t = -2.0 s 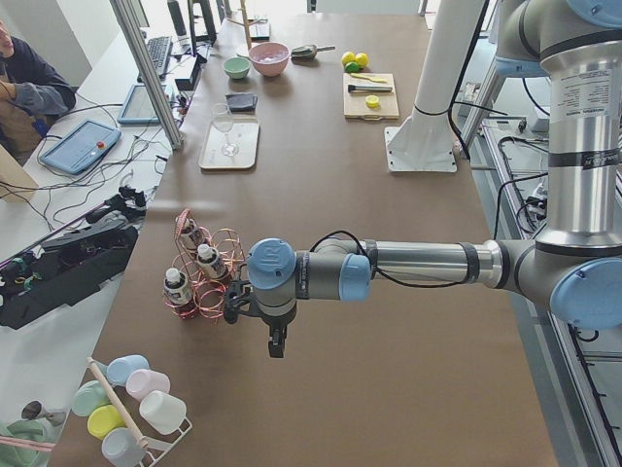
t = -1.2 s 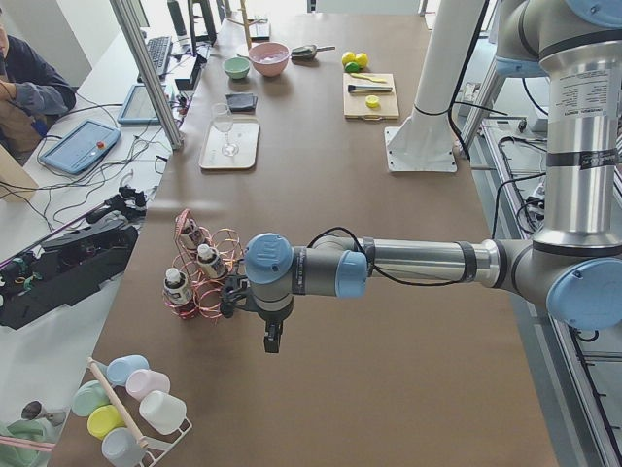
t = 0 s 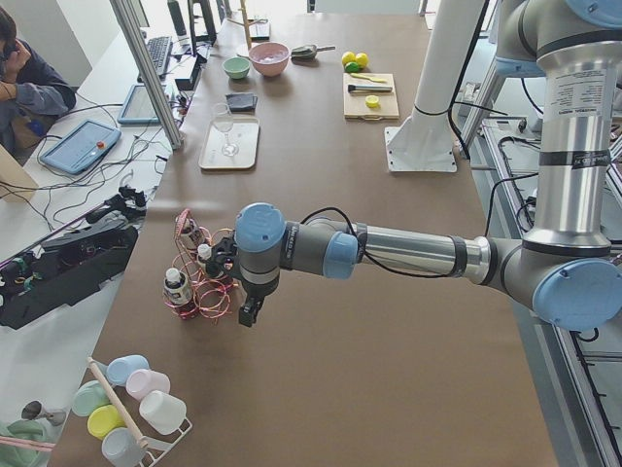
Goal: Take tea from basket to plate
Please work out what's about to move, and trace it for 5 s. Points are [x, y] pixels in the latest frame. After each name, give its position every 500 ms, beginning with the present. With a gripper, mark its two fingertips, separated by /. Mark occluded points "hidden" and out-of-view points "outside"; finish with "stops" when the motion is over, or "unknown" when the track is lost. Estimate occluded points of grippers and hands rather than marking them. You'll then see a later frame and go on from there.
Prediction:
robot's left gripper: [251, 318]/[268, 286] [211, 271]/[243, 254] [167, 226]/[205, 225] [154, 210]/[190, 213] [162, 218]/[197, 221] [172, 225]/[205, 229] [173, 226]/[206, 230] [175, 232]/[208, 235] [176, 231]/[207, 235] [188, 233]/[197, 234] [188, 233]/[196, 234]

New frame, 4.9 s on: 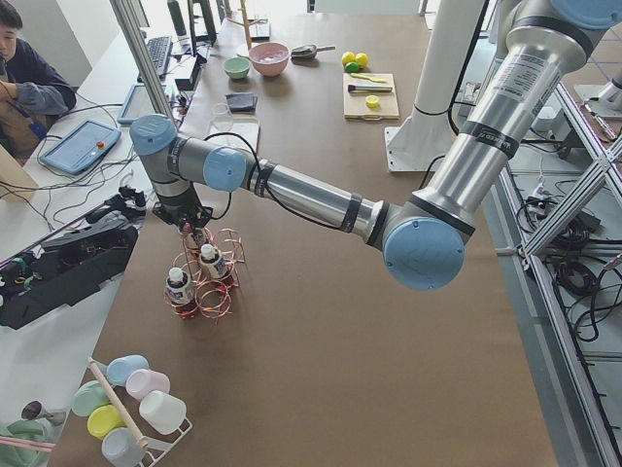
copper wire basket: [207, 271] [220, 263] [235, 240] [250, 211] [261, 179] [281, 155] [304, 132] [312, 127] [314, 128] [313, 128] [308, 128]
tea bottle with white cap: [195, 238] [208, 230] [222, 209] [235, 182] [249, 153] [269, 131] [292, 111] [299, 107] [301, 109] [300, 110] [296, 109]
tea bottle with white cap: [181, 292] [195, 284] [210, 260] [225, 230] [238, 194] [262, 168] [288, 145] [297, 140] [301, 141] [301, 142] [296, 142]
tea bottle with white cap: [216, 267] [230, 257] [245, 234] [260, 206] [270, 175] [291, 150] [313, 127] [321, 122] [323, 122] [323, 123] [318, 125]
robot's left gripper: [188, 233]/[196, 234] [189, 226]/[198, 227] [199, 201]/[207, 202] [221, 166]/[229, 167] [250, 128]/[257, 129] [276, 99]/[282, 99] [297, 85]/[303, 85] [305, 83]/[311, 82] stops
robot's right gripper: [313, 8]/outside [313, 8]/outside [313, 8]/outside [313, 8]/outside [313, 9]/outside [311, 11]/[311, 1] [299, 15]/[296, 7] [293, 35]/[286, 29] [294, 53]/[283, 48] [293, 56]/[279, 52] [298, 72]/[283, 67]

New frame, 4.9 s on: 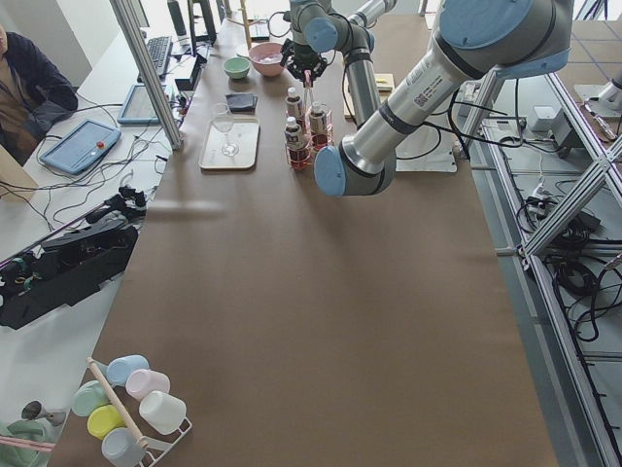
tea bottle with white cap: [295, 109] [297, 110] [298, 110] [299, 111] [299, 111] [299, 111] [300, 110] [300, 108] [301, 101] [299, 93] [286, 79]
robot's right gripper: [297, 71]/[282, 66] [305, 82]/[290, 77] [309, 89]/[294, 83] [298, 94]/[283, 87] [293, 95]/[282, 89] [293, 95]/[284, 90] [294, 96]/[288, 93] [299, 95]/[294, 93] [301, 85]/[296, 83] [292, 70]/[287, 68] [282, 50]/[277, 48]

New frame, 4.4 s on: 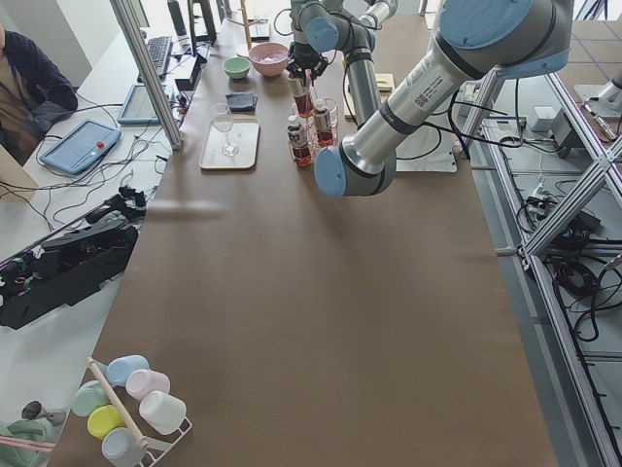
copper wire basket: [314, 126] [313, 126] [311, 126] [310, 126] [310, 125] [310, 124] [293, 137] [276, 149] [256, 174] [237, 199] [220, 232]
tea bottle with white cap: [301, 95] [288, 81] [275, 67] [261, 52] [240, 62] [220, 76] [226, 90] [231, 105] [233, 108] stops
tea bottle with white cap: [298, 140] [298, 140] [297, 139] [297, 139] [296, 138] [296, 138] [278, 152] [260, 167] [236, 193] [213, 220] [194, 254]
tea bottle with white cap: [322, 123] [321, 123] [320, 123] [320, 123] [320, 122] [319, 121] [302, 133] [285, 146] [266, 170] [246, 196] [230, 229]
robot's left gripper: [305, 86]/[311, 86] [305, 86]/[312, 86] [306, 86]/[312, 85] [306, 86]/[313, 86] [306, 86]/[313, 86] [306, 85]/[312, 85] [292, 85]/[298, 85] [267, 103]/[274, 102] [236, 128]/[243, 128] [210, 162]/[218, 162] [193, 199]/[202, 199]
robot's right gripper: [294, 74]/[289, 72] [283, 53]/[278, 51] [269, 35]/[265, 33] [249, 27]/[245, 25] [219, 32]/[216, 29] [212, 49]/[209, 45] [217, 68]/[214, 64] [224, 84]/[221, 81] [227, 90]/[224, 87] [230, 92]/[225, 85] [233, 92]/[226, 83]

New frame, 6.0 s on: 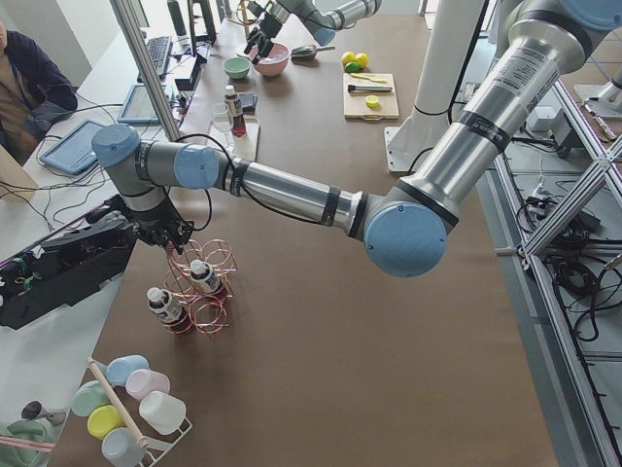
robot's left gripper: [173, 252]/[182, 251] [171, 254]/[180, 254] [171, 252]/[179, 252] [171, 250]/[179, 250] [171, 248]/[179, 249] [162, 244]/[188, 243] [169, 248]/[207, 239] [212, 286]/[245, 265] [249, 326]/[267, 293] [267, 346]/[271, 310] [267, 349]/[265, 313]
robot's right gripper: [251, 66]/[243, 56] [274, 43]/[270, 32] [291, 26]/[294, 15] [308, 14]/[309, 4] [312, 12]/[312, 4] [312, 14]/[311, 7] [313, 12]/[312, 5] [312, 11]/[312, 4] [310, 10]/[311, 3] stops

